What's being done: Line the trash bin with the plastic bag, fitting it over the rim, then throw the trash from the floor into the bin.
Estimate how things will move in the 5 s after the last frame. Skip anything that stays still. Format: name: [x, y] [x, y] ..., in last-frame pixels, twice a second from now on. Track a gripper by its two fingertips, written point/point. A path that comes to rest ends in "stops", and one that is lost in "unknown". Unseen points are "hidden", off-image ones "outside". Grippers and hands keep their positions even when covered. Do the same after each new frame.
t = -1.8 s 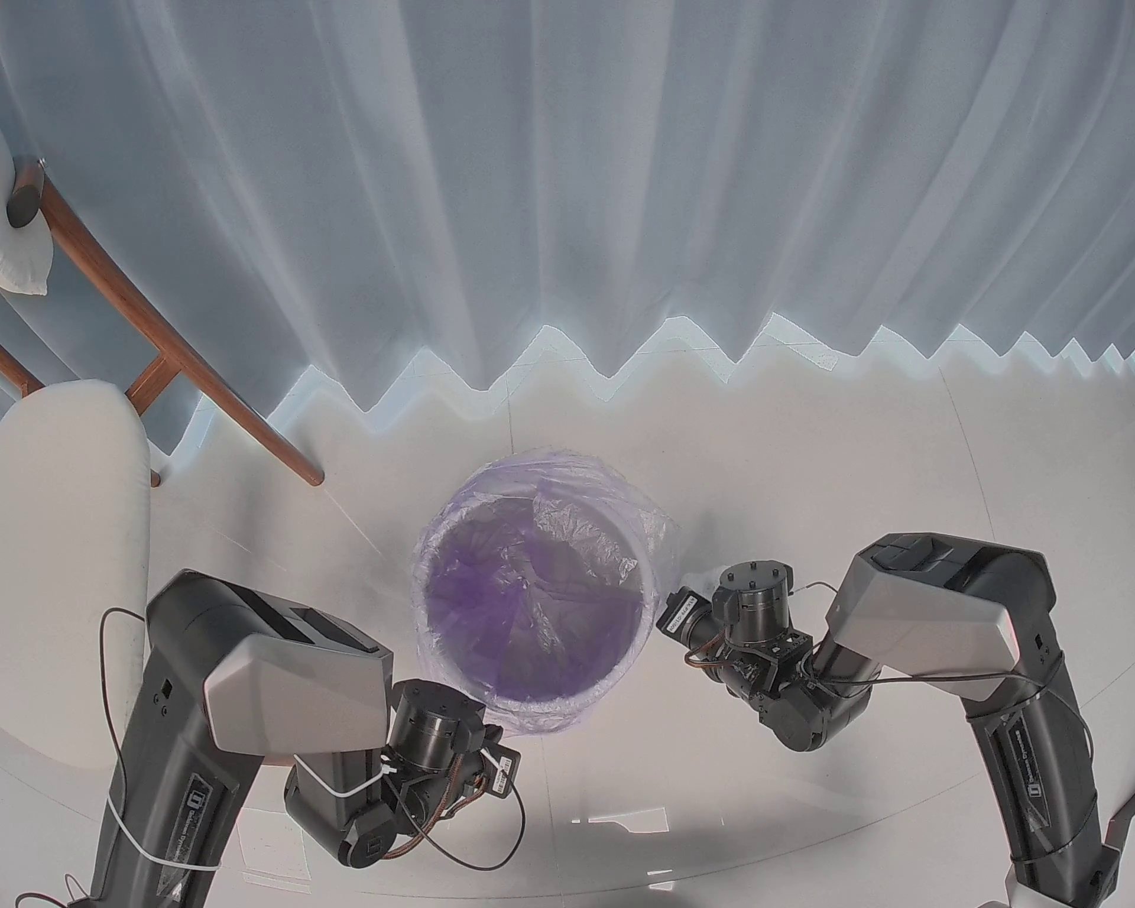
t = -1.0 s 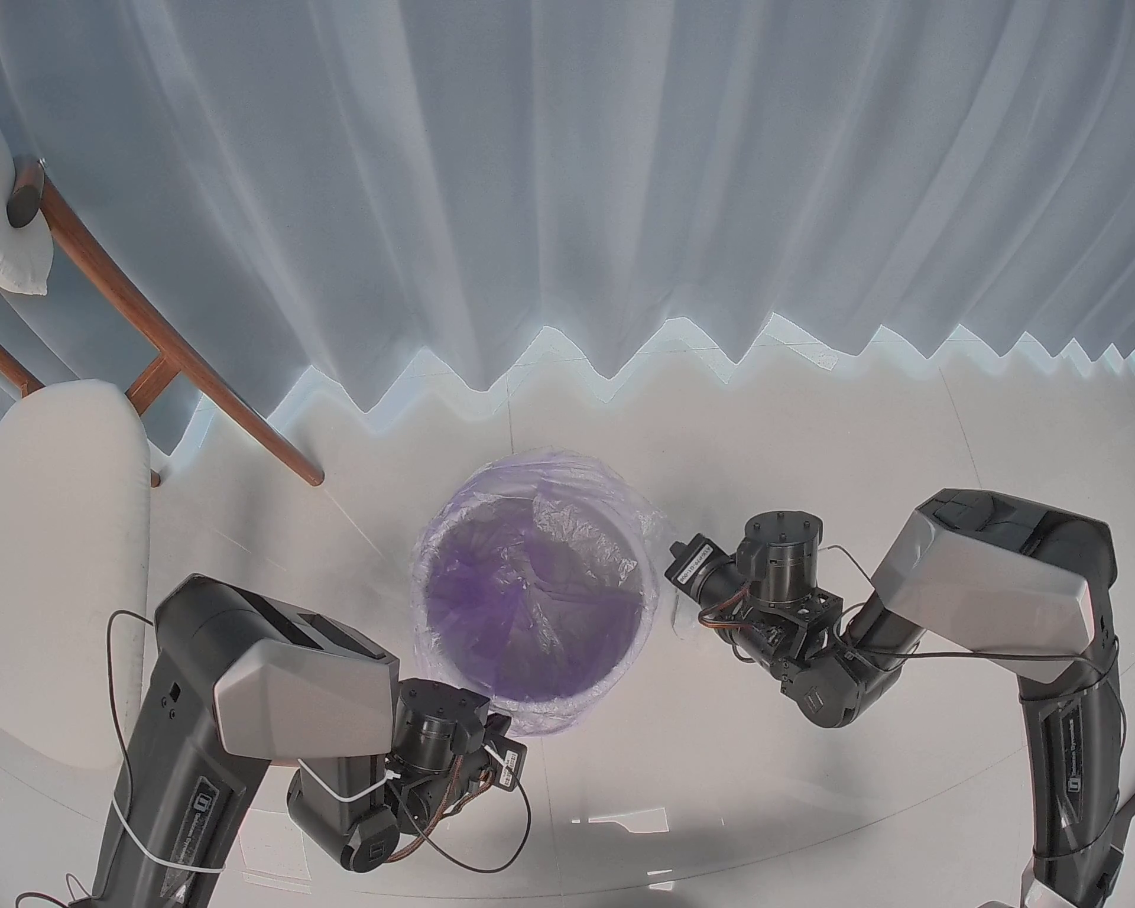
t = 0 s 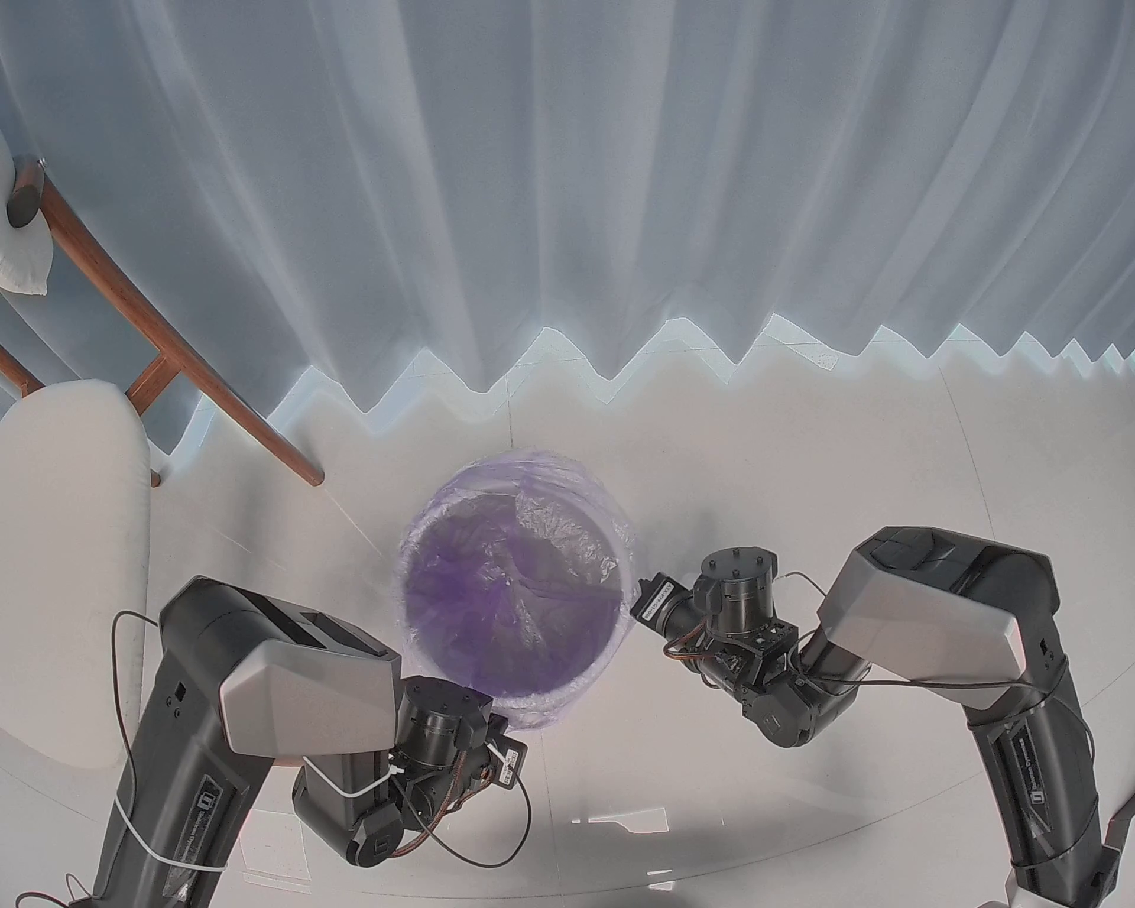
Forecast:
round white trash bin: [514, 594] [511, 590] [511, 587] [511, 587] [511, 587] [511, 587] [508, 588] [499, 597] [521, 623] [554, 658] [587, 691]
purple plastic bag: [516, 591] [513, 588] [516, 586] [514, 587] [514, 587] [514, 587] [509, 588] [498, 595] [517, 619] [548, 652] [580, 685]
robot's left gripper: [500, 717]/[504, 719] [483, 722]/[487, 724] [485, 700]/[489, 702] [467, 737]/[471, 738] [465, 713]/[470, 713] [428, 693]/[432, 692] [445, 718]/[449, 717] [460, 731]/[464, 730] [433, 656]/[437, 654] [426, 619]/[430, 617] [417, 551]/[419, 547]
robot's right gripper: [640, 589]/[643, 591] [648, 602]/[652, 604] [672, 611]/[675, 613] [676, 631]/[680, 633] [592, 627]/[677, 657] [556, 611]/[642, 639] [552, 623]/[626, 645] [585, 641]/[597, 644] [610, 624]/[621, 623] [628, 591]/[637, 586] [668, 635]/[677, 629]

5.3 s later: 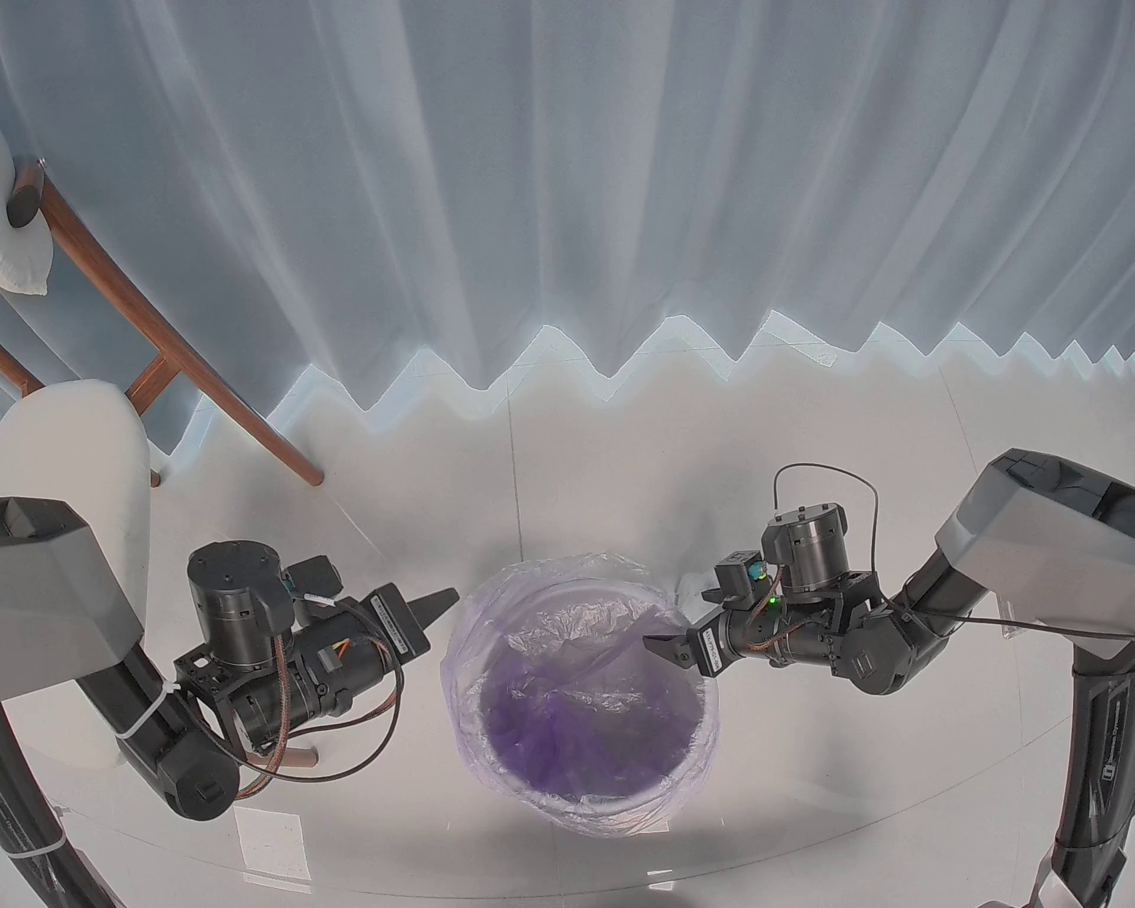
robot's left gripper: [450, 598]/[453, 596] [432, 639]/[444, 634] [418, 620]/[484, 612] [458, 637]/[462, 636] [451, 634]/[454, 634] [452, 649]/[455, 649] [429, 629]/[441, 628] [415, 629]/[486, 623] [405, 649]/[476, 643] [413, 630]/[484, 627] [444, 651]/[448, 651]
robot's right gripper: [648, 644]/[705, 602] [651, 576]/[721, 553] [683, 553]/[757, 539] [688, 545]/[761, 532] [691, 549]/[764, 536] [694, 555]/[767, 541] [699, 565]/[772, 549] [701, 566]/[775, 551] stops

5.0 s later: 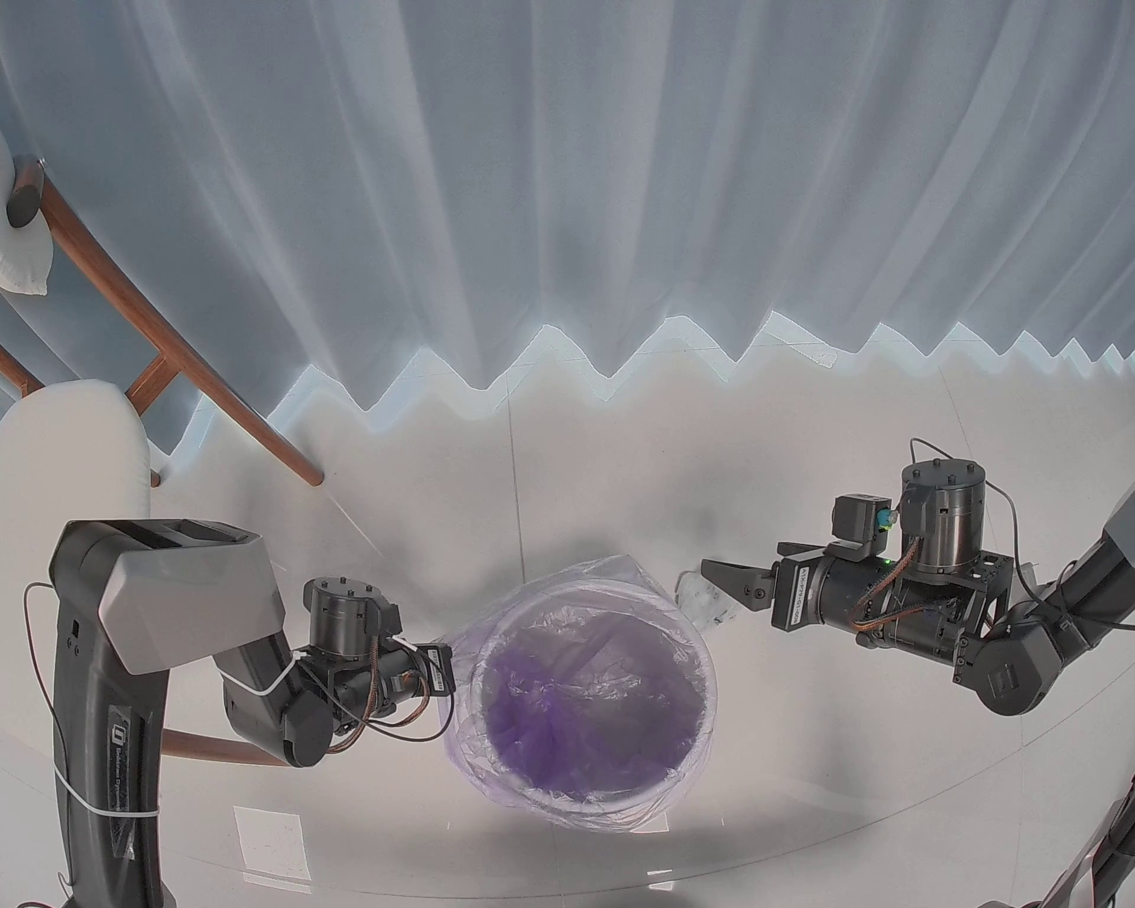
round white trash bin: [592, 699] [594, 701] [594, 701] [594, 701] [594, 701] [594, 701] [589, 703] [560, 692] [530, 598] [527, 591] [525, 585]
purple plastic bag: [580, 693] [585, 690] [586, 690] [587, 690] [587, 690] [587, 690] [580, 694] [548, 687] [524, 596] [522, 588] [520, 582]
robot's left gripper: [444, 651]/[448, 651] [455, 630]/[459, 630] [415, 601]/[490, 604] [355, 566]/[440, 568] [278, 612]/[366, 627] [230, 616]/[314, 637] [204, 599]/[288, 623] [193, 597]/[276, 620] stops
robot's right gripper: [706, 573]/[779, 557] [711, 578]/[784, 561] [719, 585]/[793, 571] [735, 608]/[810, 599] [755, 684]/[831, 667] [692, 730]/[773, 706] [661, 702]/[703, 692] [654, 669]/[665, 667] [617, 549]/[628, 549] [603, 553]/[626, 554] [590, 557]/[673, 562]

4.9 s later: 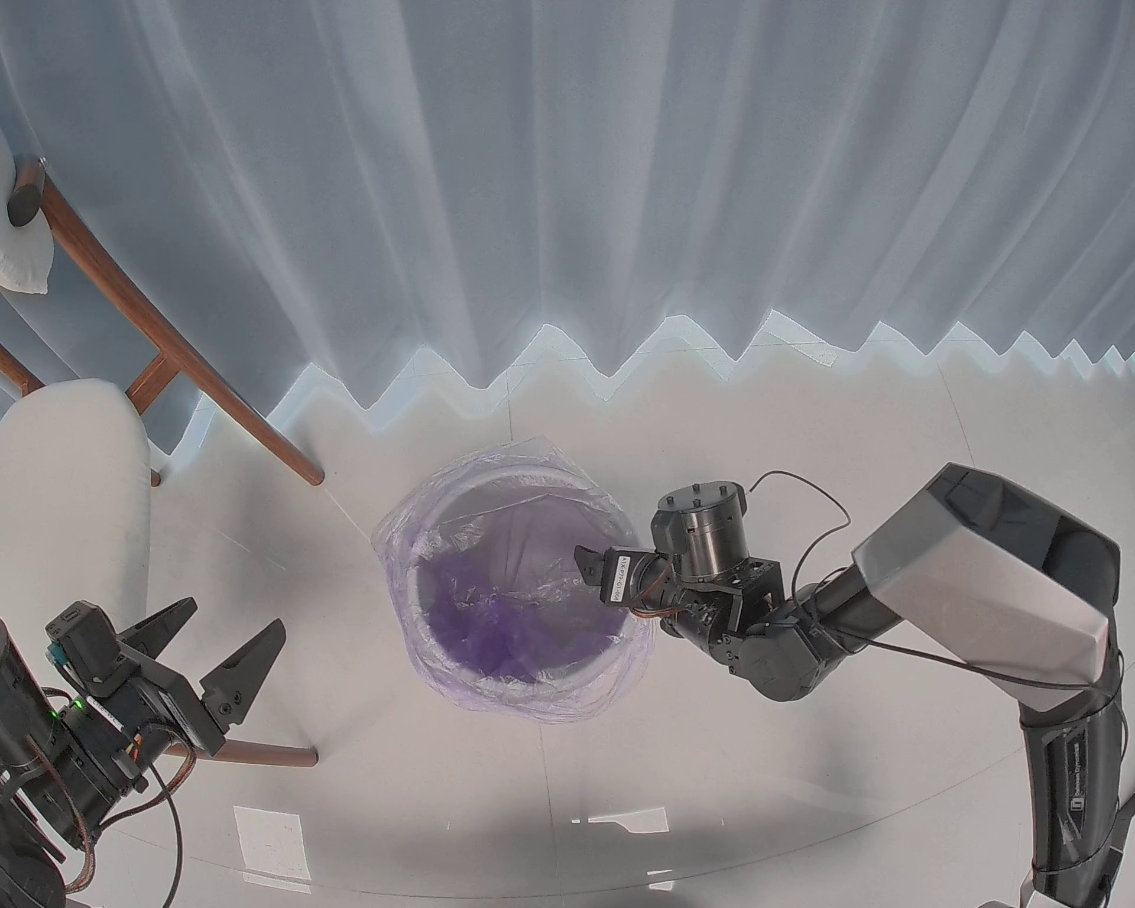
crumpled white paper: hidden hidden [711, 603] [713, 593] [717, 577] [720, 560] [715, 535] [704, 504] [693, 474] [617, 517] [540, 561]
robot's left gripper: [194, 604]/[278, 628] [198, 614]/[283, 641] [202, 620]/[289, 650] [203, 628]/[289, 658] [202, 628]/[288, 658] [199, 634]/[286, 662] [195, 642]/[281, 672] [184, 639]/[269, 665] [170, 637]/[253, 657] [164, 638]/[247, 658] [166, 647]/[250, 668]
robot's right gripper: [581, 556]/[664, 561] [682, 554]/[764, 563] [721, 575]/[794, 585] [701, 586]/[769, 595] [690, 586]/[755, 595] [725, 579]/[731, 581] [781, 483]/[787, 485] [819, 439]/[825, 441] [715, 459]/[723, 458] [594, 516]/[602, 513] [542, 548]/[550, 546]

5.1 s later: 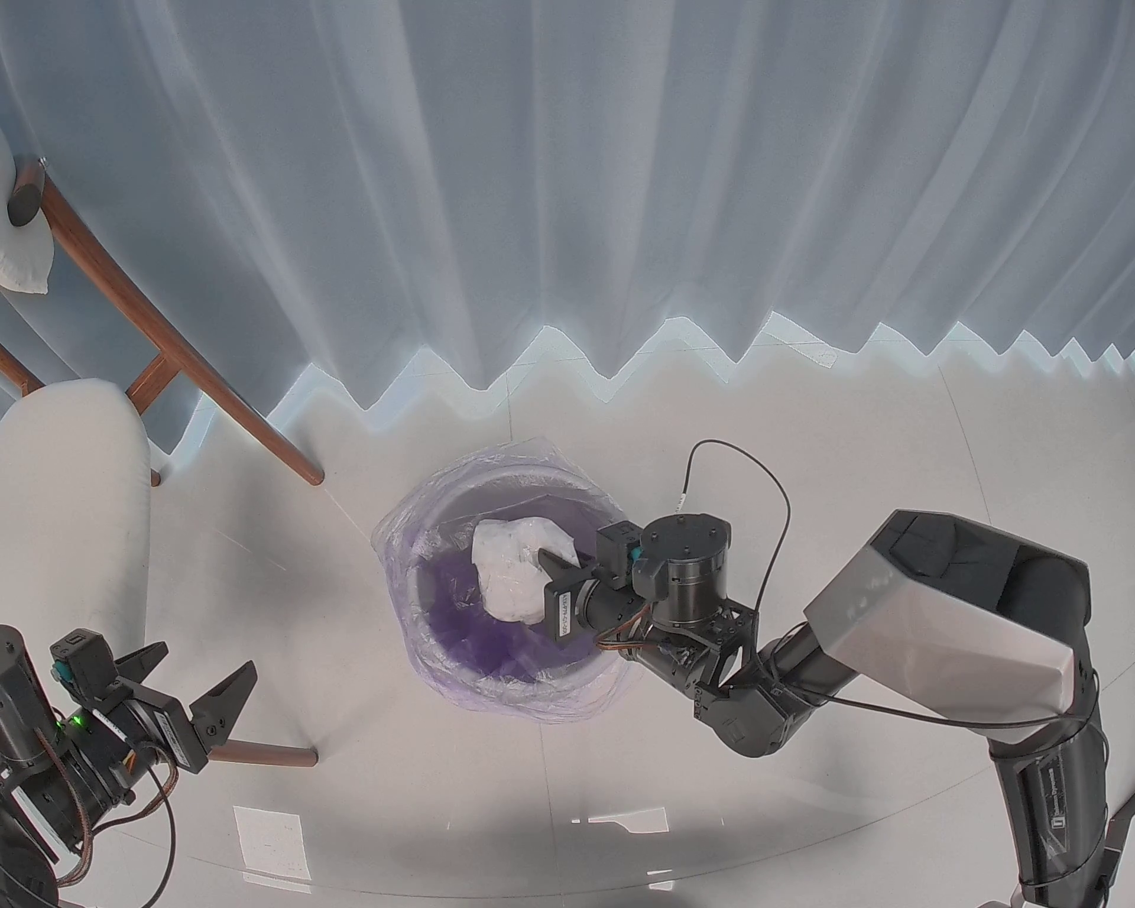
crumpled white paper: [525, 569] [535, 592] [543, 610] stops
robot's left gripper: [166, 648]/[250, 668] [161, 646]/[244, 665] [146, 638]/[228, 653] [125, 626]/[205, 638] [66, 638]/[140, 653] [57, 720]/[129, 764] [71, 765]/[149, 808] [31, 762]/[104, 780] [76, 776]/[163, 830] stops
robot's right gripper: [543, 559]/[550, 556] [539, 580]/[555, 574] [511, 554]/[595, 529] [663, 476]/[751, 463] [941, 443]/[1010, 441] [1106, 613]/outside [1063, 755]/[1122, 709] [1074, 749]/[1133, 713] [1075, 756]/[1130, 711] [1043, 797]/[1103, 732] [1052, 784]/[1110, 728]

